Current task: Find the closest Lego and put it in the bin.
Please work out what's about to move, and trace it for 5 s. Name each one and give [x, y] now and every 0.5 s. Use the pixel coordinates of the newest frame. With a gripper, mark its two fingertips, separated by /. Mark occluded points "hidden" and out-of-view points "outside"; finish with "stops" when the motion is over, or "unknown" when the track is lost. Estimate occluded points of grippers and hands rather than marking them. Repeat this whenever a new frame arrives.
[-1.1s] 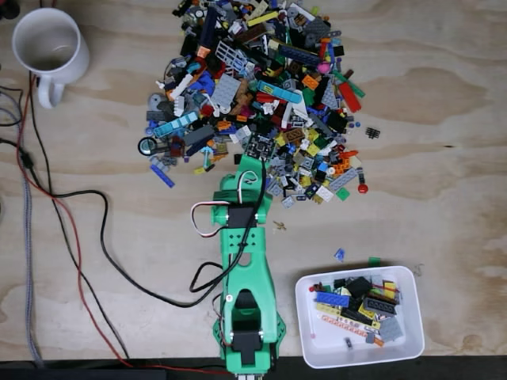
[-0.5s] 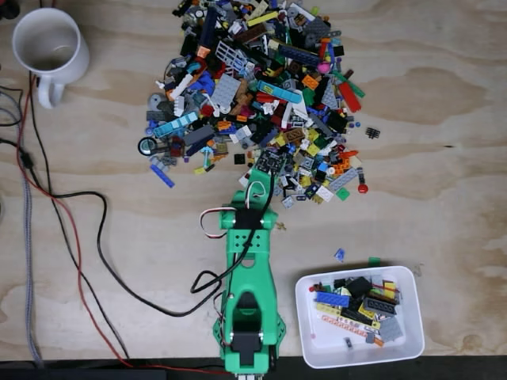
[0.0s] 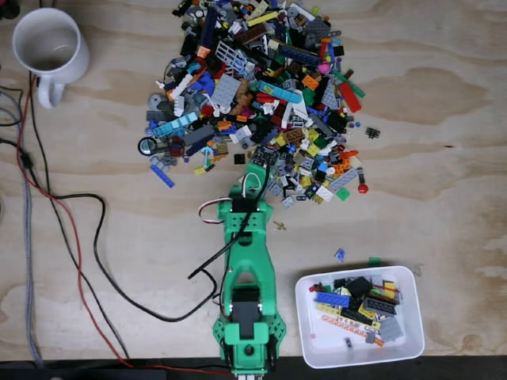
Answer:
gripper: [252, 218]/[241, 211] [257, 205]/[248, 199] [264, 201]/[258, 197] [264, 208]/[259, 204] [272, 196]/[263, 190] [271, 200]/[269, 198] [273, 203]/[266, 198] [272, 209]/[264, 203] [270, 205]/[262, 201] [272, 206]/[269, 204] [276, 201]/[273, 199]

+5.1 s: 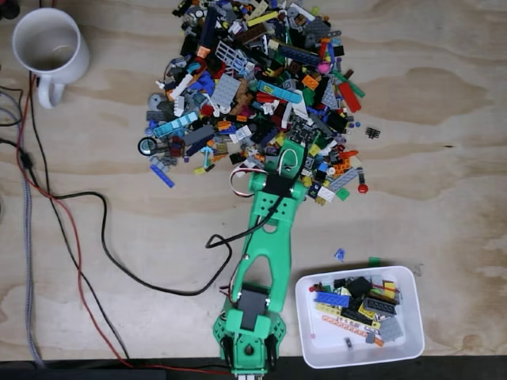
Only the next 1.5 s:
gripper: [280, 199]/[277, 196] [338, 259]/[336, 255] [362, 315]/[360, 299] [329, 224]/[317, 208]

